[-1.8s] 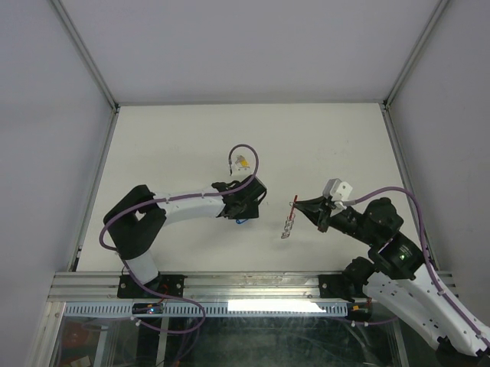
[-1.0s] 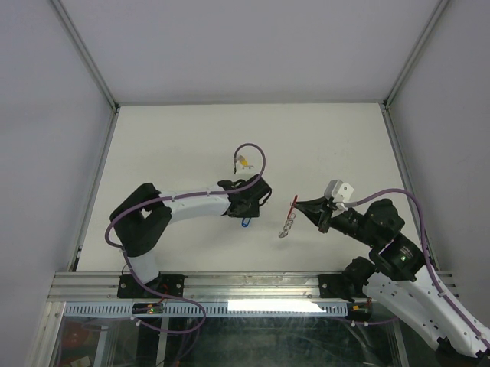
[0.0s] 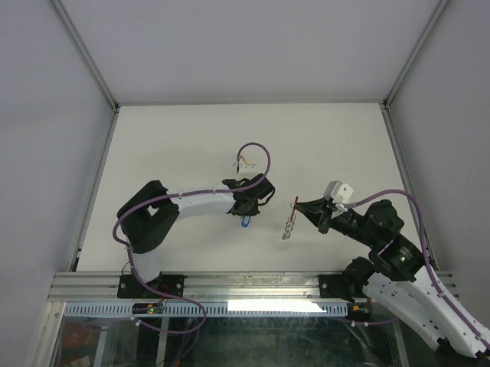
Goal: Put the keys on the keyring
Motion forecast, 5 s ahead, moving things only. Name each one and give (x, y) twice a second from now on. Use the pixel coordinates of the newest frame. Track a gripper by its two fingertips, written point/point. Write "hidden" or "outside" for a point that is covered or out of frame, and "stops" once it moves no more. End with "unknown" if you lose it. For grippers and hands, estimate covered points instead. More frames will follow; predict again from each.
red-handled metal keyring holder: (290, 219) (290, 219) (289, 219) (282, 218) (271, 222) (269, 220) stops
key with blue tag: (247, 219) (246, 219) hidden (255, 198) (260, 196) (260, 198) (260, 200) (260, 201) stops
robot's left gripper: (247, 211)/(250, 211) (247, 210)/(248, 210) (248, 201)/(249, 201) (257, 191)/(257, 191) (263, 187)/(263, 188) (260, 188)/(260, 189) (263, 192)/(263, 193) (263, 191)/(263, 192) (263, 193)/(263, 194) stops
robot's right gripper: (294, 205)/(294, 205) (294, 205)/(294, 205) (293, 205)/(293, 205) (286, 202)/(286, 202) (274, 207)/(274, 207) (267, 206)/(267, 206) (266, 205)/(266, 205) (270, 201)/(270, 201) (269, 199)/(269, 199) stops

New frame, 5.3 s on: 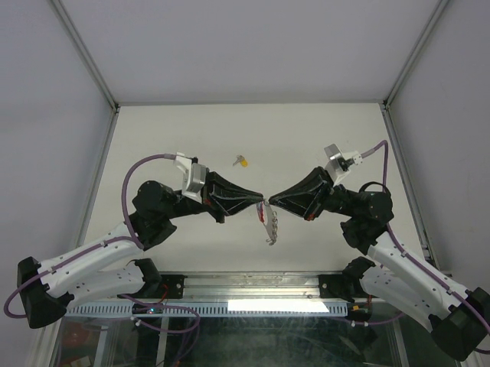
red-handled metal keyring holder: (268, 218) (268, 217) (268, 215) (269, 213) (270, 211) (273, 209) (274, 206) (276, 203) stops
key with blue tag: (260, 205) (261, 205) (260, 205) (262, 204) (264, 204) (266, 203) (271, 200) (273, 197) stops
robot's left gripper: (263, 196)/(263, 197) (263, 196)/(263, 197) (265, 195)/(265, 196) (265, 195)/(265, 196) (265, 195)/(265, 196) (266, 195)/(266, 196) (270, 194)/(270, 195) (266, 189)/(267, 199) (270, 181)/(273, 196) (275, 184)/(276, 192) (276, 183)/(278, 190)
robot's right gripper: (270, 197)/(270, 197) (270, 197)/(270, 197) (269, 196)/(269, 196) (270, 194)/(270, 194) (272, 192)/(272, 192) (275, 189)/(275, 189) (276, 184)/(276, 184) (280, 181)/(280, 181) stops

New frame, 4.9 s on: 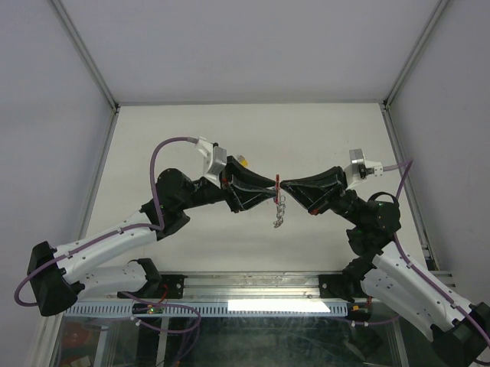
red-handled metal keyring holder: (279, 200) (278, 203) (276, 201) (277, 202) (268, 198) (255, 204) (250, 208) (253, 209) (256, 211) (262, 217) (264, 221)
key with blue tag: (276, 195) (276, 196) (273, 197) (272, 197) (262, 194) (252, 199) (248, 203) (251, 205) (253, 206) (256, 211) (258, 214)
robot's left gripper: (276, 183)/(277, 191) (278, 184)/(279, 189) (279, 186)/(279, 187) (278, 186)/(279, 187) (268, 184)/(269, 185) (257, 193)/(257, 194) (248, 190)/(248, 191) (253, 184)/(253, 185) (258, 197)/(259, 198) (260, 207)/(260, 208) (262, 210)/(262, 211)
robot's right gripper: (282, 181)/(282, 181) (281, 182)/(281, 182) (281, 182)/(281, 182) (282, 186)/(283, 181) (285, 188)/(288, 177) (278, 201)/(282, 191) (271, 205)/(273, 196) (268, 205)/(269, 199) (268, 203)/(269, 195) (267, 207)/(267, 200) (263, 211)/(262, 206)

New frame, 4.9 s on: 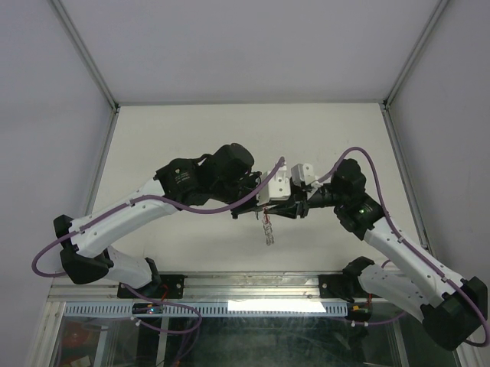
red-handled metal keyring holder: (267, 222) (257, 220) (260, 221) (262, 218) (269, 221) (272, 221) (269, 220) (269, 220) (270, 217) (271, 215) (276, 218)
key with blue tag: (258, 214) (258, 215) (256, 216) (259, 214) (266, 215) (267, 215) (267, 214) (268, 213) (268, 211) stops
robot's left gripper: (262, 210)/(262, 210) (260, 211)/(260, 212) (260, 212)/(260, 213) (262, 199)/(263, 213) (258, 190)/(262, 216) (266, 200)/(268, 210) (267, 204)/(268, 209) (268, 208)/(268, 209) (268, 208)/(268, 209) (269, 205)/(269, 211) (269, 196)/(270, 210)
robot's right gripper: (264, 211)/(263, 205) (262, 211)/(261, 207) (261, 211)/(261, 210) (263, 207)/(263, 207) (270, 207)/(270, 207) (271, 207)/(271, 207) (271, 207)/(271, 207) (273, 207)/(273, 207) (274, 204)/(274, 204) stops

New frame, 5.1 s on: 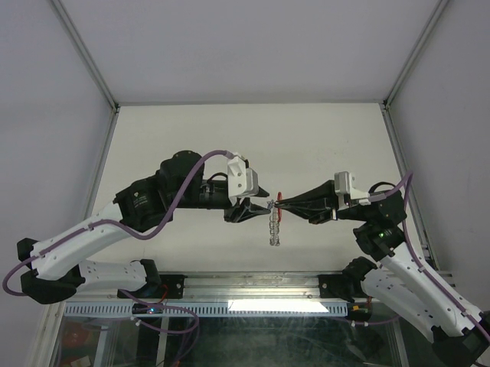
red-handled metal keyring holder: (276, 219) (276, 215) (274, 216) (268, 213) (261, 213) (258, 215) (261, 217) stops
key with blue tag: (272, 209) (268, 210) (268, 211) (265, 206) hidden hidden (256, 211) hidden (256, 215) stops
robot's left gripper: (270, 197)/(271, 211) (274, 203)/(274, 209) (273, 203)/(273, 204) (268, 200)/(268, 201) (263, 201)/(263, 201) (256, 204)/(256, 205) (256, 206)/(256, 207) (258, 208)/(258, 209) (259, 210)/(259, 211) stops
robot's right gripper: (275, 202)/(275, 202) (274, 203)/(274, 203) (274, 203)/(274, 203) (275, 206)/(276, 199) (274, 198)/(276, 190) (268, 204)/(269, 198) (268, 207)/(268, 200) (266, 209)/(266, 201) (262, 208)/(262, 204) stops

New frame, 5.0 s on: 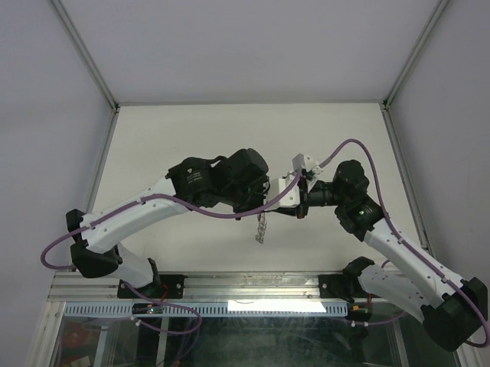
red-handled metal keyring holder: (262, 219) (266, 211) (271, 201) (276, 199) (277, 199) (280, 199) (280, 198) (283, 198) stops
key with blue tag: (259, 216) (266, 206) (272, 194) (277, 188) (278, 186) (277, 183) (276, 182) (278, 183) (282, 186) (284, 189) (284, 190)
robot's left gripper: (261, 209)/(261, 212) (253, 198)/(256, 213) (255, 179)/(262, 194) (266, 168)/(273, 182) (274, 175)/(278, 185) (278, 179)/(281, 186) (279, 182)/(280, 183) (279, 183)/(279, 184) (283, 184)/(285, 189) (275, 176)/(281, 189) (277, 178)/(280, 186)
robot's right gripper: (263, 207)/(263, 207) (266, 198)/(266, 198) (279, 179)/(279, 179) (281, 176)/(281, 176) (283, 176)/(283, 176) (284, 176)/(284, 176) (285, 177)/(285, 177) (288, 175)/(288, 175) (292, 173)/(292, 173) (292, 173)/(292, 173) (289, 178)/(289, 178)

